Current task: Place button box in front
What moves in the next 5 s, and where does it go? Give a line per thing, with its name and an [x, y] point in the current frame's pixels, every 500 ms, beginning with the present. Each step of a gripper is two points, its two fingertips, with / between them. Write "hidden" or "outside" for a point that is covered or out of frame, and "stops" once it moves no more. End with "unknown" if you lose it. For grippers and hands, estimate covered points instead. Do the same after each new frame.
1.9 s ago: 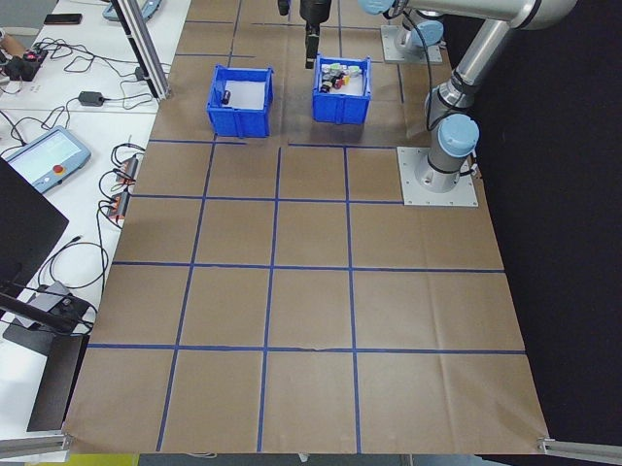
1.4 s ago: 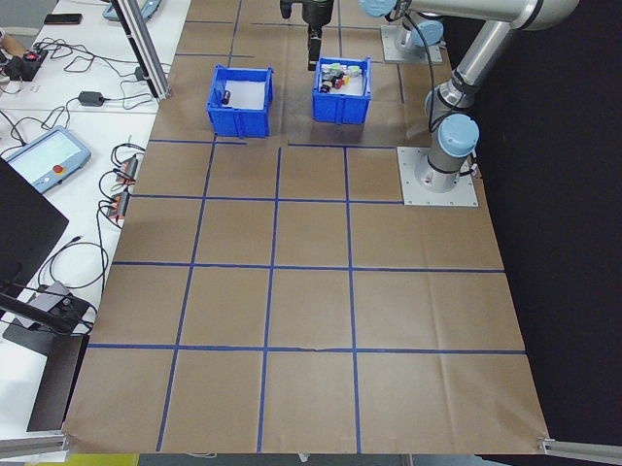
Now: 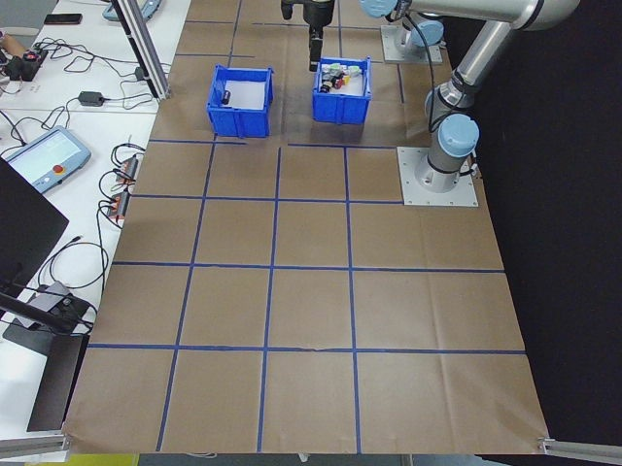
left gripper: outside outside outside outside outside [257, 45]/[282, 51] [256, 65]/[282, 69] [255, 84]/[282, 86] [257, 91]/[283, 92] [259, 98]/[285, 99] [265, 98]/[275, 99]
right gripper: [313, 71]/[316, 59] [318, 70]/[320, 59] [324, 72]/[324, 60] [332, 72]/[328, 59] [342, 67]/[332, 54] [352, 64]/[337, 52] [365, 65]/[343, 58] [376, 65]/[349, 64] [380, 68]/[354, 70] [384, 71]/[359, 76] [374, 75]/[364, 77]

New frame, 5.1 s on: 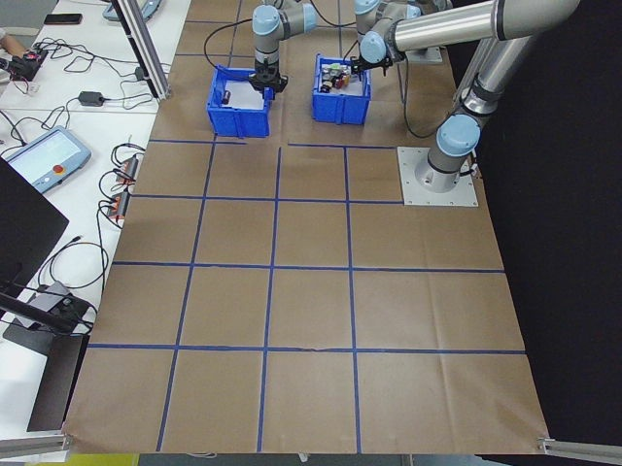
blue bin with buttons: [341, 89] [340, 89] [340, 89] [339, 88] [317, 81] [294, 73] [272, 66] [249, 64] [227, 63] [228, 71] [230, 80]
blue bin with dark cylinder: [240, 101] [234, 81] [227, 62] [221, 42] [238, 29] [257, 17] [276, 4] hidden hidden hidden hidden
small dark cylinder: [225, 97] [219, 77] [213, 57] [207, 37] hidden hidden hidden hidden hidden hidden hidden
left gripper: [266, 98]/[272, 98] [259, 77]/[265, 77] [252, 56]/[257, 57] [245, 35]/[250, 36] outside outside outside outside outside outside outside
right gripper: [371, 76]/[365, 77] [370, 75]/[364, 76] [369, 74]/[364, 75] [368, 74]/[363, 75] [347, 64]/[341, 65] [324, 53]/[318, 54] [301, 43]/[295, 44] [278, 42]/[272, 43] [255, 43]/[249, 44] [253, 45]/[244, 44] [252, 48]/[239, 44]

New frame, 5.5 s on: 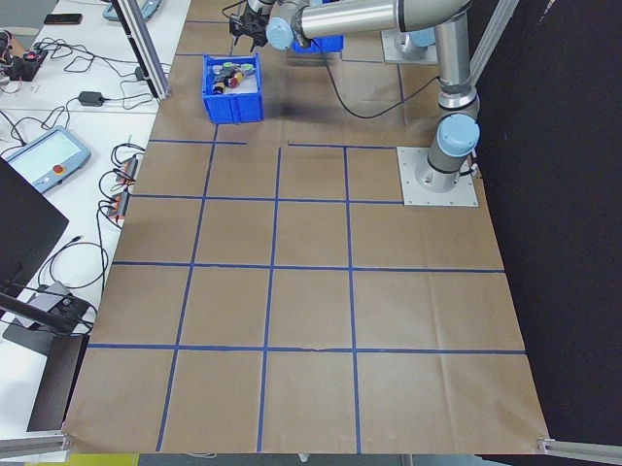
blue bin with dark cylinder: [319, 25] [318, 39] [318, 53] [317, 67] [319, 72] stops
small dark cylinder: hidden hidden hidden [300, 62] [301, 67] [302, 70] [302, 72] [300, 72] [298, 73] [304, 72] [314, 72]
left gripper: [340, 18]/[345, 19] [340, 33]/[345, 34] [341, 48]/[346, 49] [341, 62]/[346, 63] [343, 68]/[348, 69] [345, 72]/[350, 73] [343, 72]/[351, 73] [332, 60]/[347, 62] [321, 48]/[342, 50] outside outside
right gripper: [252, 51]/[234, 45] [277, 58]/[265, 49] [303, 65]/[295, 54] [328, 72]/[326, 59] [337, 77]/[336, 64] [338, 81]/[339, 67] [326, 81]/[330, 68] [329, 81]/[332, 67] [332, 81]/[335, 67] stops

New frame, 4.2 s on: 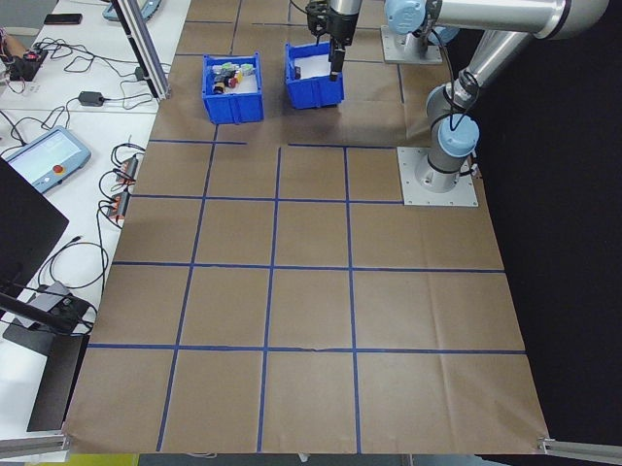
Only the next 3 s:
small dark cylinder: [297, 73] [307, 72] [316, 71] [325, 71] stops

